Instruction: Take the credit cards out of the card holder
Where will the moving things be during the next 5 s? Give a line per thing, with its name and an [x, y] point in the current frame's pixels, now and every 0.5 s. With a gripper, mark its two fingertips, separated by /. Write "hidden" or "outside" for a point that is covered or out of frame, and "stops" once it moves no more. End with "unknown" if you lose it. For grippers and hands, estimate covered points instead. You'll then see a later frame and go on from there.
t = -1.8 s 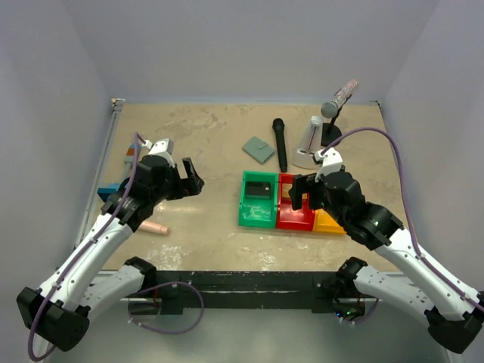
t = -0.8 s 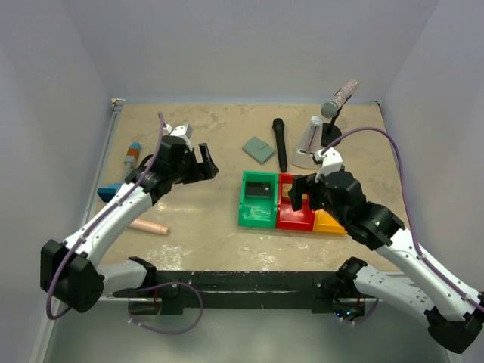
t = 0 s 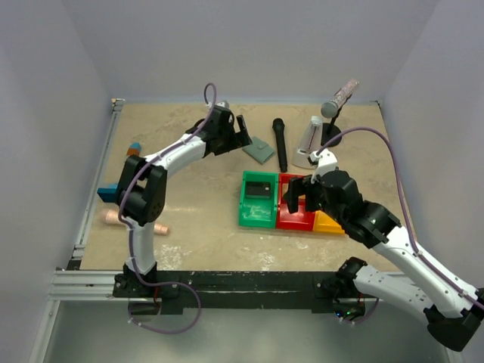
grey-green card holder: [259, 150] [259, 150] [259, 150] [259, 150] [258, 150] [246, 151] [227, 156] [225, 157] [225, 157] [225, 157] [221, 165]
robot's left gripper: [231, 150]/[251, 142] [238, 140]/[257, 135] [247, 137]/[266, 142] [250, 142]/[264, 149] [246, 147]/[259, 153] [228, 147]/[241, 152] [203, 152]/[220, 156] [216, 141]/[240, 141] [215, 154]/[237, 147] [214, 162]/[236, 155] [213, 165]/[231, 161]

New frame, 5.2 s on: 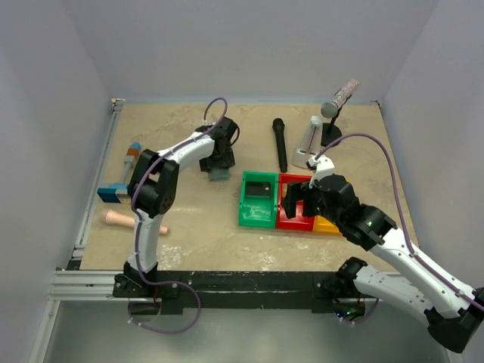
grey-green card holder: [219, 168] [206, 202] [203, 216] [204, 216] [204, 216] [204, 216] [212, 222] stops
robot's left gripper: [209, 172]/[227, 168] [197, 202]/[214, 201] [192, 217]/[216, 216] [189, 216]/[213, 212] [195, 212]/[212, 207] [198, 213]/[212, 209] [205, 221]/[220, 218] [196, 228]/[209, 223] [198, 230]/[208, 225] stops
robot's right gripper: [282, 201]/[307, 195] [279, 205]/[303, 198] [275, 208]/[299, 202] [268, 216]/[291, 208] [261, 216]/[283, 209] [260, 217]/[282, 211] [259, 222]/[280, 215] [239, 232]/[258, 228] [222, 236]/[239, 234] [218, 237]/[232, 236] [217, 232]/[230, 234]

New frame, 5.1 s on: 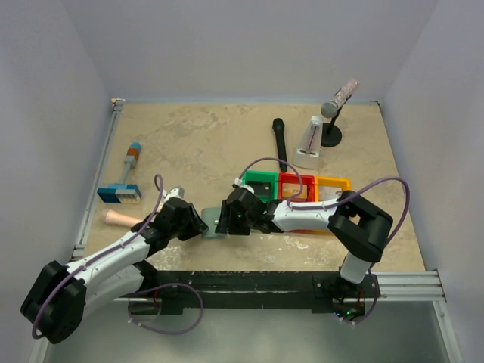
grey-green card holder: [213, 222] [212, 222] [211, 223] [211, 224] [218, 224] [225, 224] [231, 224] stops
robot's left gripper: [199, 231]/[207, 227] [200, 231]/[208, 228] [201, 231]/[207, 229] [200, 232]/[205, 230] [187, 234]/[198, 228] [178, 220]/[198, 209] [204, 206]/[216, 206] [219, 207]/[225, 212] [223, 212]/[227, 217] [225, 210]/[226, 215] [225, 212]/[227, 219]
robot's right gripper: [216, 230]/[229, 232] [213, 230]/[223, 232] [215, 231]/[222, 232] [220, 233]/[220, 233] [222, 235]/[222, 235] [225, 233]/[225, 233] [240, 234]/[240, 234] stops

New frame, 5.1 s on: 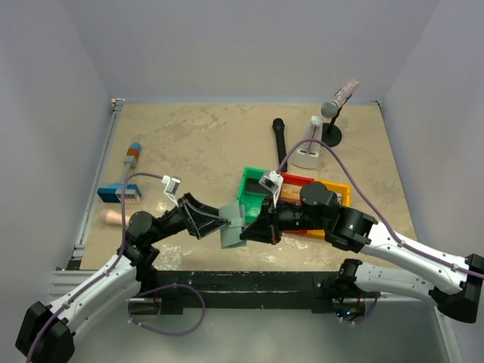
grey-green card holder: [232, 225] [233, 224] [229, 225] [226, 226] [225, 227] [225, 226] [222, 216] [218, 209] stops
robot's left gripper: [226, 213]/[227, 220] [228, 212]/[226, 218] [227, 212]/[221, 219] [225, 214]/[220, 220] [223, 215]/[222, 218] [224, 215]/[222, 218] [224, 209]/[224, 211] [216, 200]/[219, 200] [207, 197]/[210, 196] [208, 200]/[211, 197] [211, 200]/[214, 197]
robot's right gripper: [240, 235]/[240, 235] [240, 234]/[240, 234] [240, 237]/[240, 237] [240, 237]/[240, 237] [240, 235]/[240, 235] [240, 234]/[240, 234] [242, 237]/[251, 226] [235, 215]/[251, 200] [228, 202]/[244, 190] [216, 207]/[231, 194] [214, 209]/[226, 198]

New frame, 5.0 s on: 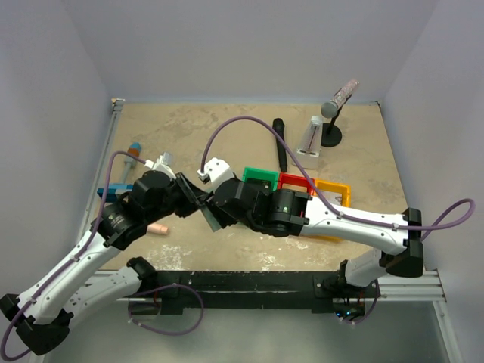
grey-green card holder: [215, 209] [215, 210] [216, 211] [216, 212] [216, 212] [217, 212] [222, 214] [232, 214] [234, 222] [230, 230] [226, 236]
robot's left gripper: [211, 200]/[214, 197] [212, 202]/[214, 200] [212, 202]/[214, 199] [212, 203]/[214, 201] [211, 202]/[214, 201] [212, 202]/[214, 200] [220, 204]/[222, 203] [234, 205]/[234, 207] [237, 212]/[235, 213] [232, 218]/[231, 220] [228, 225]/[226, 227]
robot's right gripper: [214, 209]/[226, 198] [216, 208]/[224, 201] [219, 206]/[221, 204] [221, 206]/[221, 206] [221, 205]/[221, 205] [233, 201]/[233, 201] [238, 209]/[252, 199] [242, 223]/[256, 206] [252, 222]/[264, 209] [254, 218]/[266, 206] [262, 211]/[274, 199]

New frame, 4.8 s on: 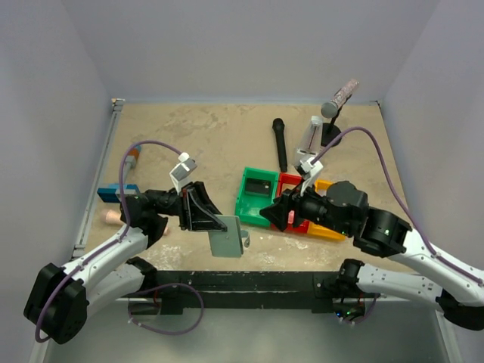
grey-green card holder: [226, 236] [226, 237] [225, 237] [224, 238] [223, 239] [222, 240] [225, 238] [233, 233] [241, 229] [237, 219] [234, 215]
robot's left gripper: [228, 225]/[226, 227] [228, 225]/[226, 227] [228, 225]/[226, 228] [226, 227]/[224, 229] [225, 227]/[223, 230] [224, 228]/[222, 231] [224, 227]/[222, 230] [226, 222]/[224, 226] [211, 186]/[215, 202] [218, 195]/[225, 203] [222, 205]/[227, 214]
robot's right gripper: [260, 210]/[272, 200] [245, 221]/[254, 205] [236, 228]/[243, 213] [234, 229]/[239, 217] [233, 228]/[240, 217] [229, 231]/[234, 220] [227, 236]/[230, 230] [228, 233]/[228, 233] [245, 228]/[245, 228] [247, 218]/[247, 218] [243, 214]/[243, 214]

